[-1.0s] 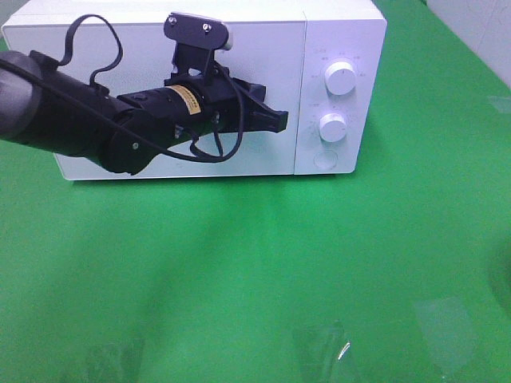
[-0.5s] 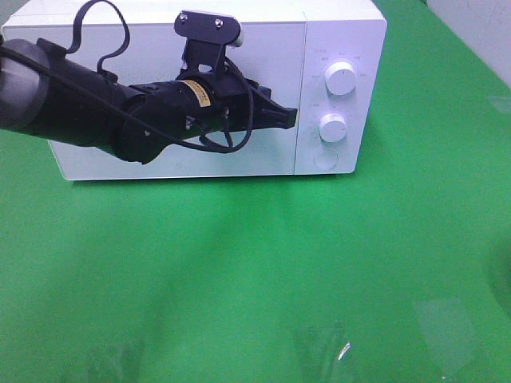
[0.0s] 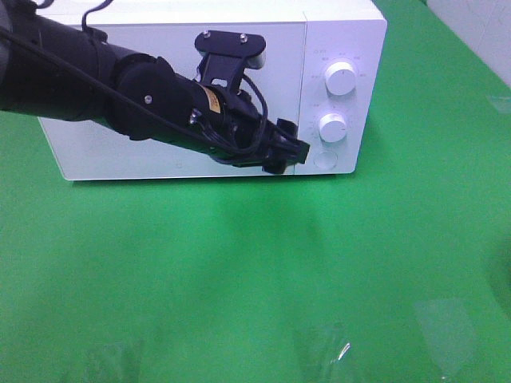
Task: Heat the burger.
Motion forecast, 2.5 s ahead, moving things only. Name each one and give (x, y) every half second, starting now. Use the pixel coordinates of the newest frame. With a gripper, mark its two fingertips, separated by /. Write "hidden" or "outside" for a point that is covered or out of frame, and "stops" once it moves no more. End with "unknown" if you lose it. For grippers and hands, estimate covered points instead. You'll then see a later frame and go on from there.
black robot gripper: (307, 154)/(278, 145) (233, 260)/(163, 228) (109, 215)/(60, 187) (28, 164)/(0, 144) outside outside

